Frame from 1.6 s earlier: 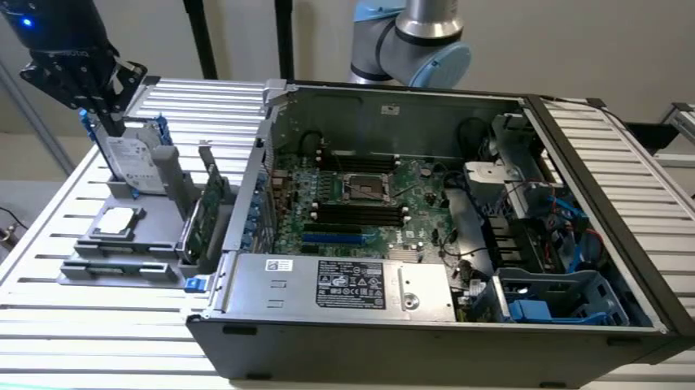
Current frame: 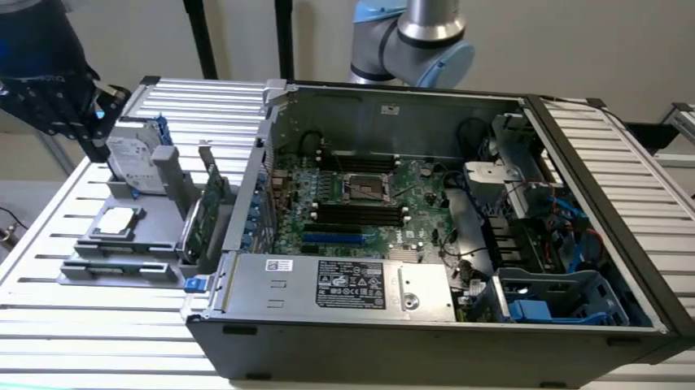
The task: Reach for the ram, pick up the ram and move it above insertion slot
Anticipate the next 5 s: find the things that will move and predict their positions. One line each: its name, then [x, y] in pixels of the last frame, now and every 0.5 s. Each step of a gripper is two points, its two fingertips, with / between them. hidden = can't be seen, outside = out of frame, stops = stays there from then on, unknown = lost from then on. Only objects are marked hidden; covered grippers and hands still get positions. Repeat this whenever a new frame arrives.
gripper: [105, 157]/[104, 157] [97, 170]/[97, 170] [90, 183]/[89, 183] [87, 186]/[86, 186] stops

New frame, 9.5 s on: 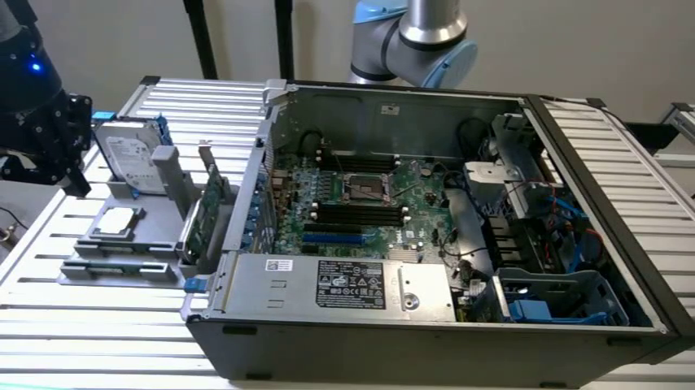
gripper: [82, 194]/[81, 194] [82, 194]/[81, 195] [88, 188]/[76, 203] [94, 190]/[77, 211] [97, 196]/[80, 217] [99, 202]/[84, 223] [102, 208]/[87, 229] [105, 213]/[90, 234] [107, 219]/[92, 240] [110, 224]/[95, 245] [113, 229]/[98, 250]

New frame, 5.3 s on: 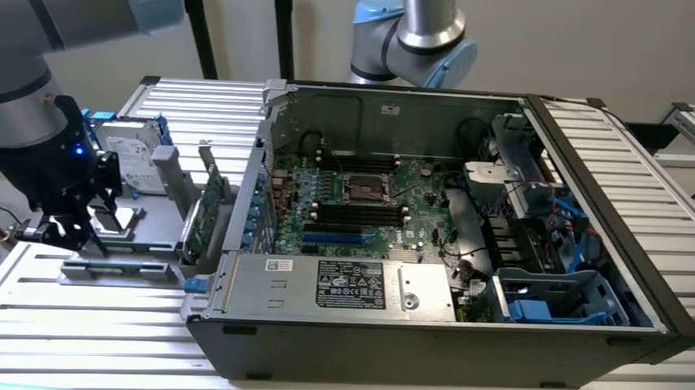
gripper: [114, 232]/[100, 253] [117, 237]/[103, 257] [119, 241]/[106, 262] [122, 245]/[109, 266] [123, 249]/[111, 269] [125, 252]/[113, 273] [126, 255]/[115, 276] [127, 257]/[116, 278] [127, 259]/[117, 280] [128, 260]/[117, 280] [126, 264]/[119, 277]

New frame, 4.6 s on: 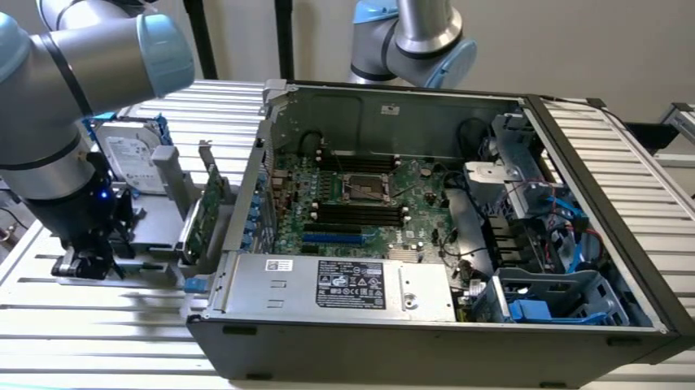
green RAM stick: [115, 270] [115, 269] [115, 268] [114, 266] [112, 264] [111, 260] [109, 253] [107, 246] [104, 238] [104, 229] [107, 217]
gripper: [128, 260]/[117, 281] [125, 265]/[120, 277] [123, 269]/[122, 272] [123, 270]/[122, 272] [122, 268]/[121, 270] [120, 265]/[119, 267] [117, 260]/[116, 262] [113, 253]/[112, 255] [111, 243]/[110, 245] [113, 232]/[111, 235] [115, 221]/[114, 223]

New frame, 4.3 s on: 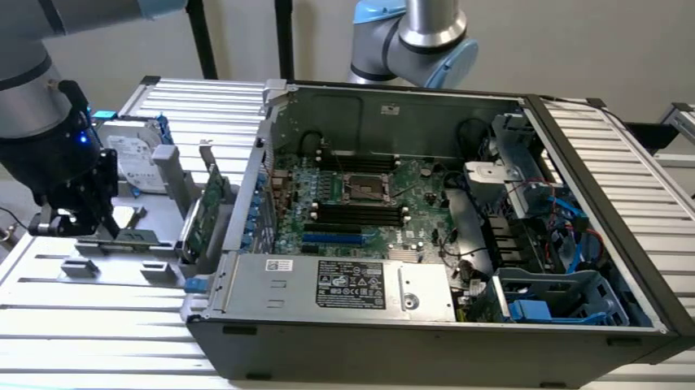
green RAM stick: [103, 234] [106, 222] [109, 210] [112, 198] [118, 186] [129, 175] [149, 165] [169, 163] [190, 162] [215, 161] [237, 161]
gripper: [112, 236]/[111, 239] [114, 225]/[113, 228] [117, 213]/[116, 216] [121, 201]/[120, 203] [129, 188]/[128, 191] [141, 176]/[140, 178] [160, 167]/[159, 170] [182, 164]/[181, 167] [204, 164]/[204, 166] [227, 163]/[226, 166] [248, 163]/[248, 166]

